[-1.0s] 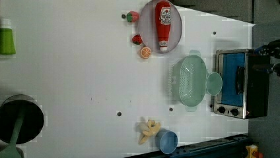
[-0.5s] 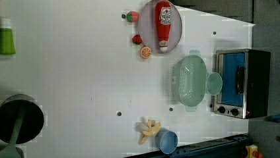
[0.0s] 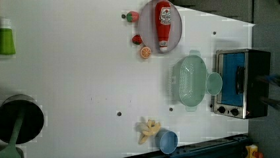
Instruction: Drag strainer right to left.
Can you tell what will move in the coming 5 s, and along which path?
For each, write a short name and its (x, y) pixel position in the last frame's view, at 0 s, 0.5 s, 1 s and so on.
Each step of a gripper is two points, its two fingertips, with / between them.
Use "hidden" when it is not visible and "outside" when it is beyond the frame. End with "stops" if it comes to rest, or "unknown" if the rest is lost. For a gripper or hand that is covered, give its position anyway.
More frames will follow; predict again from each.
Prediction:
green oval strainer: (189, 81) (189, 81) (189, 81) (189, 81) (183, 80) (172, 82) (160, 85) (146, 86) (131, 86) (121, 84) (113, 83)
black robot gripper: (255, 78)/(259, 99) (198, 76)/(203, 95) (183, 77)/(186, 94) (180, 79)/(183, 95) (174, 79)/(177, 97) (163, 81)/(165, 97) (151, 82)/(153, 99) (135, 83)/(137, 100) (119, 83)/(120, 101) (107, 81)/(107, 101) (96, 79)/(98, 102)

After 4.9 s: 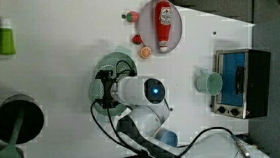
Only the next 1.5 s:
black robot gripper: (95, 78)/(96, 101) (100, 83)/(103, 105) (130, 72)/(137, 95) (217, 60)/(223, 85)

